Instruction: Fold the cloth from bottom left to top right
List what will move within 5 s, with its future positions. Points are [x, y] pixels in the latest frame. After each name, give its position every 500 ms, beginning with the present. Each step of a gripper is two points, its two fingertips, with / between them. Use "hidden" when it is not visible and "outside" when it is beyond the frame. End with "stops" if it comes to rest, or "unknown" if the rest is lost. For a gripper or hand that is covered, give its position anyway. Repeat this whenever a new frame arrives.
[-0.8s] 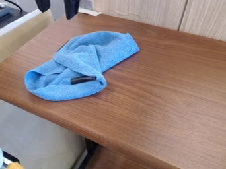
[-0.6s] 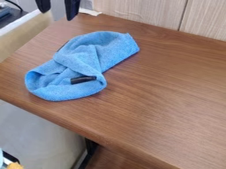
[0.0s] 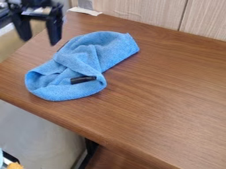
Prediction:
blue cloth: [82, 65] [82, 65] [82, 65] [82, 65] [83, 63] [85, 59] [89, 50] [105, 43] [113, 48] stops
black marker: [83, 80] [83, 80] [83, 80] [83, 80] [82, 79] [80, 76] [76, 65] [103, 54] hidden hidden hidden
black robot gripper: [26, 41]/[53, 45] [19, 63]/[46, 67] [13, 78]/[38, 83] [14, 84]/[30, 87] [27, 75]/[32, 76] [37, 49]/[42, 50] [60, 19]/[65, 20] [105, 23]/[110, 24] [124, 34]/[129, 35] [123, 36]/[128, 38] [118, 35]/[132, 39]

